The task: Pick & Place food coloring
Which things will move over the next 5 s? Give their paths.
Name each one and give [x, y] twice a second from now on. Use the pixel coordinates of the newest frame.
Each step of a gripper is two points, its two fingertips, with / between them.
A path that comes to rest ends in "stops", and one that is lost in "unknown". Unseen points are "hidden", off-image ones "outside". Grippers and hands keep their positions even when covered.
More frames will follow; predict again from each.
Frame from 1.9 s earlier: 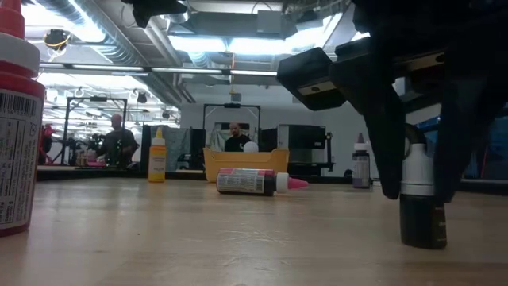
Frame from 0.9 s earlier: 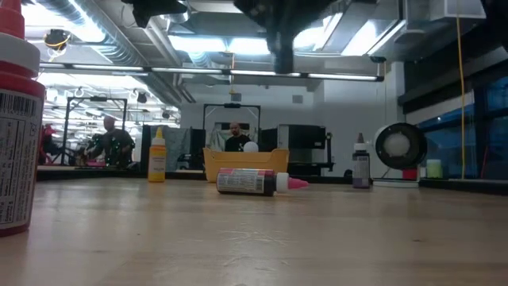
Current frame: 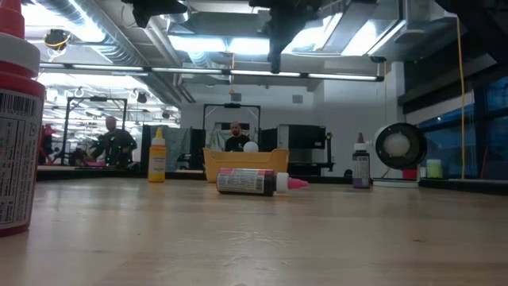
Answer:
small dark bottle with white cap: [275, 60] [267, 85] [259, 117] [252, 149] hidden hidden hidden hidden hidden hidden hidden
robot's right gripper: [273, 60]/[271, 62] [259, 74]/[259, 75] [255, 119]/[255, 119] [248, 150]/[247, 150] [244, 159]/[243, 159] [248, 168]/[248, 168] [246, 168]/[246, 167] [246, 168]/[246, 167] [247, 145]/[247, 146] [267, 130]/[267, 133] [292, 89]/[291, 90]

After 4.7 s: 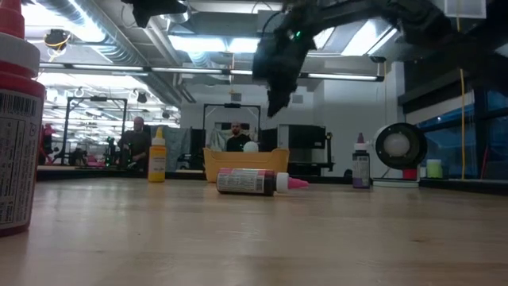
robot's right gripper: [270, 114]/[270, 116] [310, 78]/[310, 79] [346, 39]/[346, 40] [347, 45]/[347, 47] [346, 71]/[344, 78] [357, 132]/[354, 135] [346, 125]/[344, 127] [355, 127]/[354, 132] [357, 146]/[356, 152] [356, 160]/[355, 165] [356, 161]/[356, 164]

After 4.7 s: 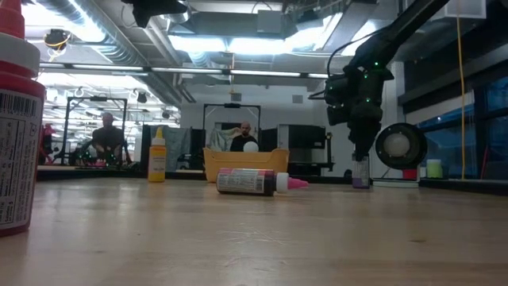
purple food coloring bottle: [361, 163] [361, 161] [349, 100] [329, 78] [298, 86] [276, 112] [272, 144] [272, 156] stops
robot's right gripper: [356, 161]/[356, 164] [357, 160]/[356, 163] [346, 96]/[346, 99] [333, 75]/[333, 79] [284, 84]/[285, 86] [272, 112]/[273, 114] [269, 140]/[271, 141] [268, 150]/[270, 152] [271, 159]/[273, 160] [268, 152]/[270, 153] [278, 113]/[280, 116]

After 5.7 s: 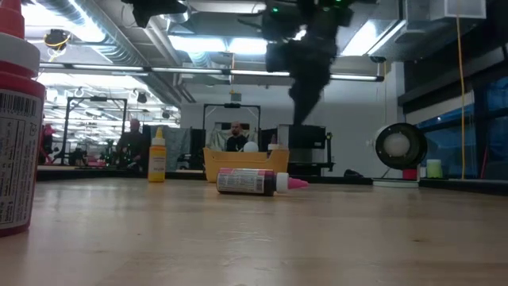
pink food coloring bottle: [260, 182] [260, 182] [260, 182] [260, 182] [260, 182] [260, 182] [265, 162] [269, 143] [280, 87] [279, 51] [274, 32]
robot's left gripper: [188, 10]/outside [188, 9]/outside [188, 10]/outside [188, 10]/outside [188, 9]/outside [188, 10]/outside [188, 9]/outside [188, 10]/outside [188, 10]/outside outside outside
robot's right gripper: [296, 119]/[295, 127] [292, 136]/[289, 149] [285, 161]/[286, 173] [263, 151]/[268, 165] [245, 146]/[246, 156] [231, 171]/[233, 181] [238, 190]/[240, 196] [243, 164]/[244, 169] [265, 80]/[269, 86] [270, 42]/[270, 53] [274, 25]/[273, 35]

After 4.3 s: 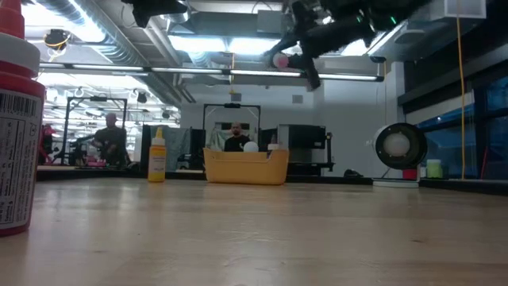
pink food coloring bottle: [280, 61] [278, 37] [268, 25] [259, 13] [256, 14] [253, 15] [252, 15] [252, 15] [251, 14] stops
robot's left gripper: [188, 9]/outside outside outside [232, 32]/[237, 26] [233, 35]/[239, 31] [230, 34]/[244, 38] [239, 13]/[258, 25] [239, 15]/[258, 25] [253, 11]/[267, 18] [247, 16]/[260, 23] [247, 12]/[260, 20]
robot's right gripper: [264, 55]/[267, 64] [274, 34]/[273, 44] [275, 25]/[274, 35] [261, 19]/[258, 29] [254, 21]/[251, 31] [254, 21]/[251, 31] [252, 20]/[250, 31] [252, 20]/[250, 30] [251, 19]/[249, 29] [252, 16]/[249, 26] [252, 12]/[249, 22]

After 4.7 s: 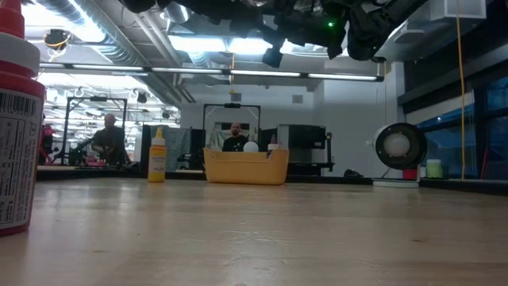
pink food coloring bottle: [251, 11] [251, 11] [252, 10] [252, 8] [250, 4] [248, 12] [245, 19] [252, 57] [263, 99] [266, 126] [266, 142]
robot's left gripper: [244, 17]/[257, 25] [247, 11]/[260, 19] [250, 9]/[260, 14] [250, 8]/[259, 13] [248, 5]/[257, 10] outside/[242, 4] [240, 19]/[249, 18] [250, 56]/[257, 49] [259, 102]/[267, 98] [263, 127]/[271, 123] [265, 147]/[273, 145]
robot's right gripper: [252, 12]/[249, 22] [252, 12]/[249, 22] [252, 11]/[249, 22] [251, 7]/[248, 20] outside/[245, 20] outside/[255, 19] [289, 8]/[289, 27] [301, 9]/[301, 28] [302, 18]/[301, 36] stops

